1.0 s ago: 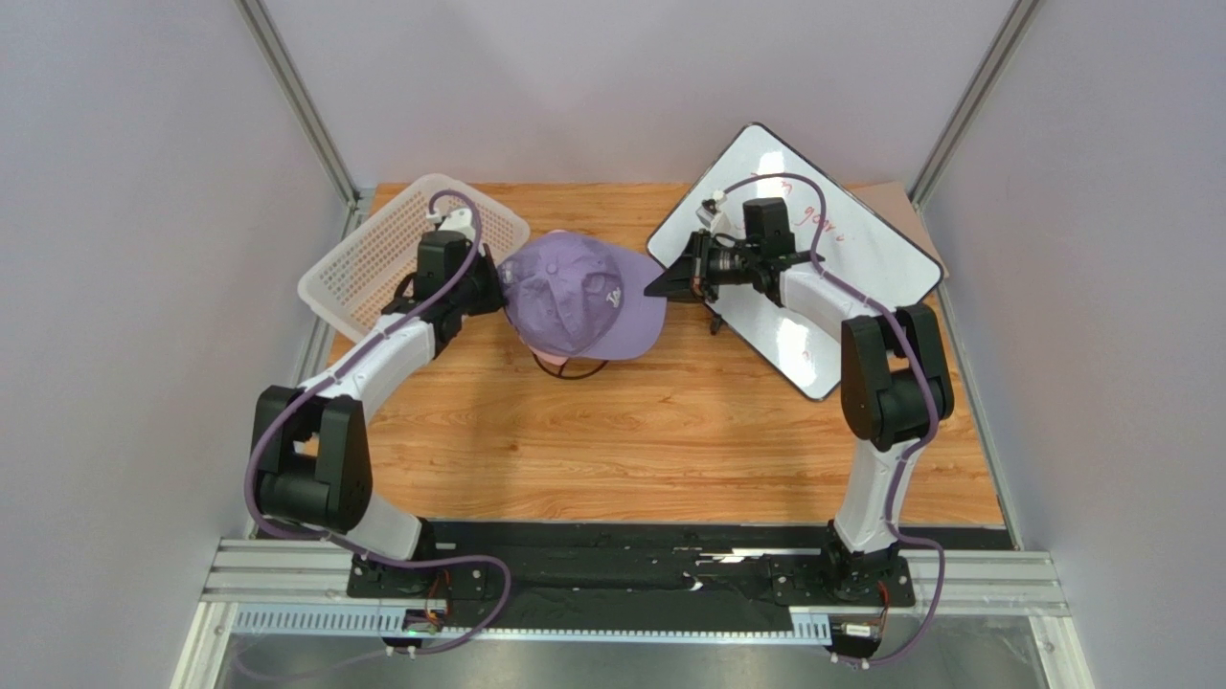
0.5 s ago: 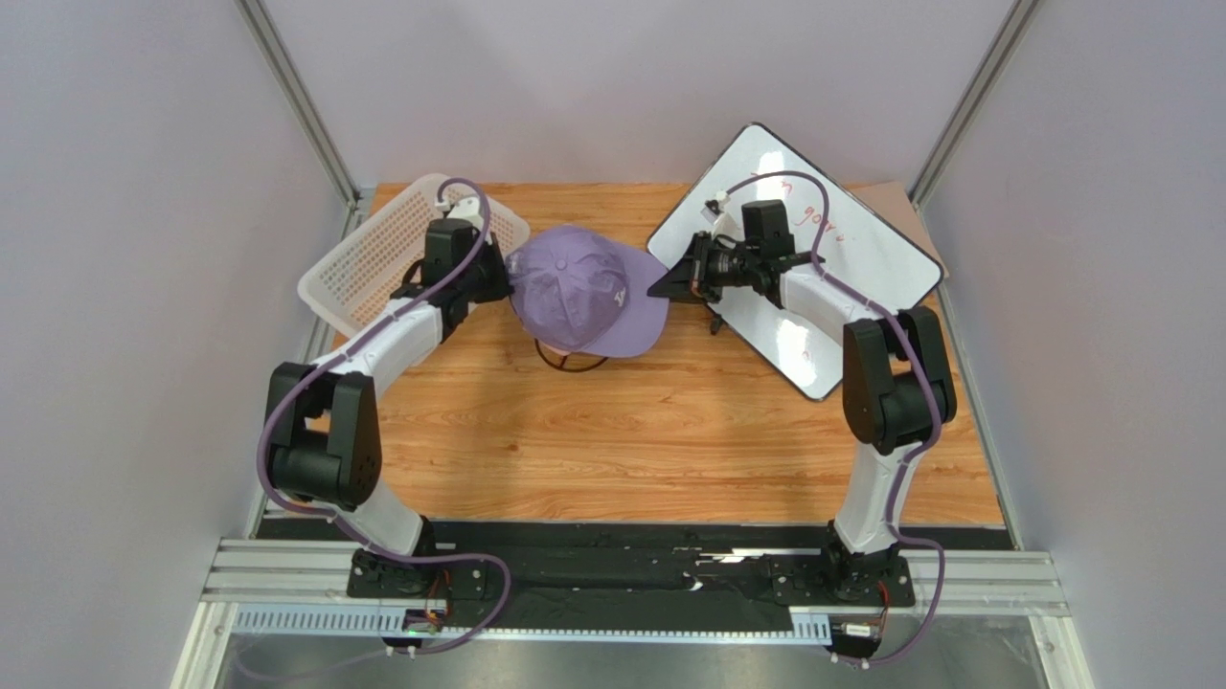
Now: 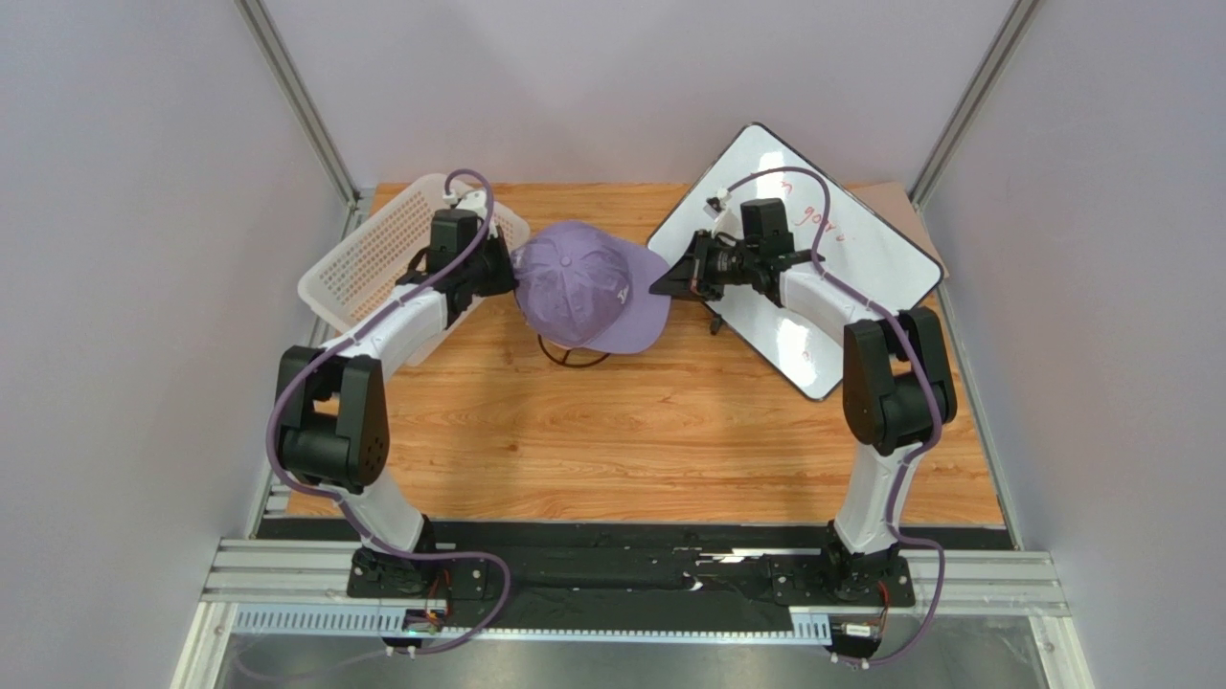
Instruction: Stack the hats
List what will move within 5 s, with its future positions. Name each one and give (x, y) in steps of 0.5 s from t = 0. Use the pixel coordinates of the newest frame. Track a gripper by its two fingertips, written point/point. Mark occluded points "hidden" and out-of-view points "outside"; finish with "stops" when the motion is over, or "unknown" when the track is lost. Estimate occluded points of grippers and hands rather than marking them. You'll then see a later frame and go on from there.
purple cap: (590, 289) (590, 284) (591, 282) (588, 283) (588, 283) (588, 283) (586, 282) (578, 280) (570, 266) (578, 249) (576, 249)
robot's left gripper: (517, 276)/(517, 276) (519, 277)/(519, 277) (492, 293)/(530, 283) (474, 306)/(517, 292) (466, 290)/(510, 276) (468, 294)/(513, 283) (552, 302)/(589, 296) (541, 282)/(581, 272) (518, 260)/(558, 246) (520, 240)/(561, 229) (436, 231)/(491, 223)
robot's right gripper: (660, 293)/(660, 293) (676, 302)/(702, 314) (689, 274)/(719, 283) (680, 249)/(708, 259) (668, 249)/(694, 259) (638, 232)/(665, 240) (634, 263)/(660, 271) (625, 294)/(651, 300) (616, 309)/(644, 313) (652, 300)/(684, 300) (711, 308)/(752, 311)

